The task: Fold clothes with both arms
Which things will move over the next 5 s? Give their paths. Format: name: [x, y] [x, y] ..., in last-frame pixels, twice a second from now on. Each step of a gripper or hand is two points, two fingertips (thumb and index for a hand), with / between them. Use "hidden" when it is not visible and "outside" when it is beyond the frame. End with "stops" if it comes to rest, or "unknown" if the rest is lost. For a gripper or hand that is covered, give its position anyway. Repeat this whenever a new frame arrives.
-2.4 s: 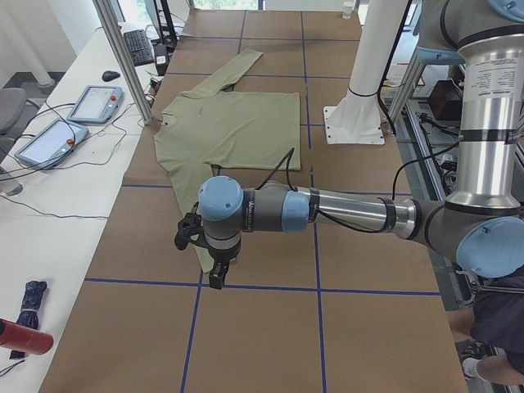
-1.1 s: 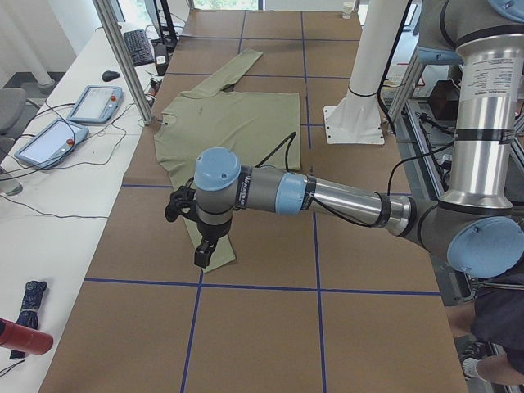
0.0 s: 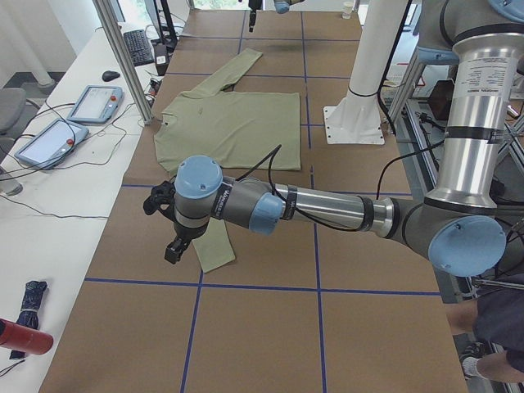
robot's right gripper: [251, 32]/[250, 27] [246, 42]/[246, 38] [247, 49]/[247, 45] [249, 52]/[249, 48] [249, 52]/[248, 49] [245, 51]/[245, 51] [237, 44]/[237, 44] [222, 42]/[223, 41] [203, 58]/[203, 58] [194, 86]/[194, 86] [205, 113]/[205, 113]

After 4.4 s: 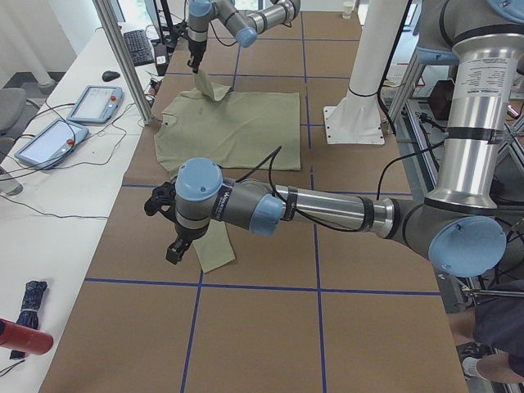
robot's left gripper: [178, 258]/[198, 232] [179, 259]/[198, 233] [179, 261]/[199, 235] [179, 261]/[198, 235] [176, 257]/[196, 232] [183, 243]/[205, 223] [201, 240]/[218, 221] [217, 245]/[232, 227] [223, 264]/[238, 247] [227, 266]/[237, 254] [229, 264]/[238, 253]
robot's right gripper: [195, 78]/[195, 78] [203, 109]/[203, 109] [206, 121]/[207, 121] [206, 124]/[206, 123] [203, 126]/[208, 118] [198, 107]/[204, 94] [194, 77]/[197, 66] [199, 52]/[199, 42] [202, 46]/[201, 37] stops

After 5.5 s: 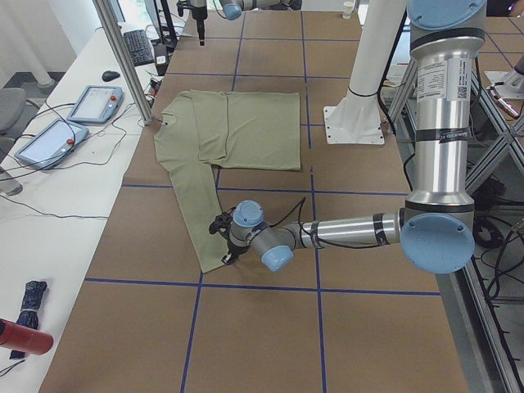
olive green long-sleeved shirt: [220, 142] [220, 141] [220, 139] [222, 137] [225, 134] stops
human hand on the right: outside outside outside outside outside [53, 25]/[55, 29] [82, 52]/[89, 56] [103, 64]/[111, 68] [101, 69]/[110, 73] [90, 72]/[98, 75] [82, 74]/[90, 77]
human hand on the left: outside outside outside outside outside outside [59, 14]/[63, 17] [56, 49]/[60, 52] [54, 67]/[60, 69] [55, 69]/[63, 71] [56, 71]/[65, 72]
robot's left gripper: [231, 261]/[235, 257] [230, 252]/[230, 252] [200, 213]/[200, 213] [180, 146]/[181, 146] [195, 99]/[195, 99] [217, 82]/[217, 81] [233, 88]/[233, 88] [236, 89]/[238, 80] [223, 101]/[229, 87] [200, 122]/[209, 106] [177, 143]/[192, 129]
robot's right gripper: [203, 46]/[202, 36] [203, 46]/[202, 37] [206, 39]/[204, 30] [210, 28]/[208, 20] [212, 24]/[209, 16] [212, 24]/[209, 15] [211, 24]/[209, 15] [211, 25]/[208, 16] [209, 36]/[207, 27] [209, 61]/[208, 51] [215, 89]/[215, 77]

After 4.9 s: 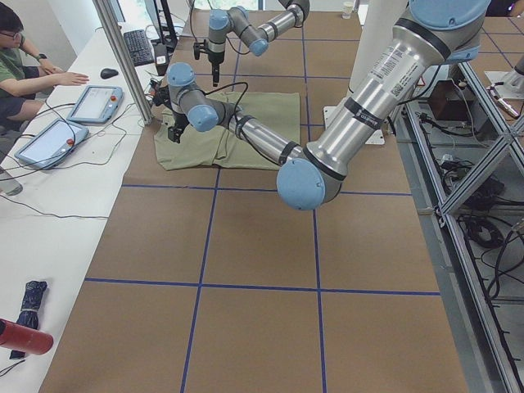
human hand on the right: [80, 75]/[88, 77] [94, 72]/[102, 75] [107, 69]/[115, 73] stops
human hand on the left: [56, 72]/[65, 73] [61, 67]/[69, 67] [67, 61]/[73, 61] [69, 60]/[75, 58] stops
robot's left gripper: [179, 141]/[194, 127] [171, 148]/[187, 133] stops
robot's right gripper: [215, 86]/[214, 74] [222, 111]/[222, 99] [227, 119]/[227, 108] [229, 122]/[229, 112] [230, 123]/[230, 114] [231, 122]/[230, 116] [230, 119]/[230, 118] [224, 113]/[223, 113] [212, 98]/[212, 97] [210, 93]/[210, 93] [211, 100]/[208, 89]

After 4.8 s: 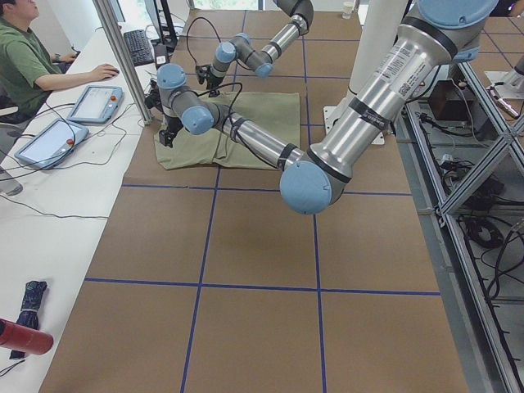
robot's left gripper: [171, 146]/[188, 132] [182, 142]/[196, 126] [217, 136]/[226, 119] [244, 141]/[250, 122] [266, 159]/[268, 138] [282, 163]/[280, 145] [286, 166]/[283, 153] [291, 168]/[289, 155] [295, 170]/[292, 157] [296, 170]/[293, 159] [296, 169]/[295, 161]
robot's right gripper: [210, 96]/[208, 91] [214, 99]/[213, 88] [237, 83]/[240, 76] [263, 77]/[267, 73] [269, 81]/[274, 78] stops

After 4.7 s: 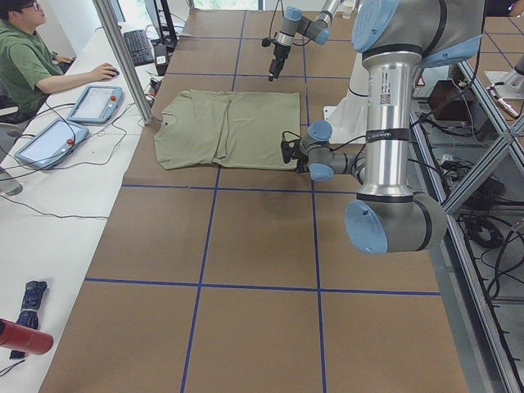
robot's left gripper: [296, 170]/[294, 160] [296, 169]/[295, 161] [297, 168]/[296, 161] [298, 164]/[298, 164] [300, 158]/[300, 158] [300, 151]/[300, 150] [300, 150]/[300, 149] [299, 150]/[299, 149] [299, 149]/[299, 149] [301, 145]/[301, 145] [315, 116]/[315, 116]
robot's right gripper: [270, 81]/[275, 79] [270, 81]/[275, 79] [270, 82]/[275, 79] [272, 83]/[278, 79] [277, 87]/[286, 84] [285, 93]/[294, 89] [289, 95]/[297, 91] [291, 97]/[297, 94] [292, 97]/[296, 95] [295, 94]/[295, 94] [303, 68]/[303, 67]

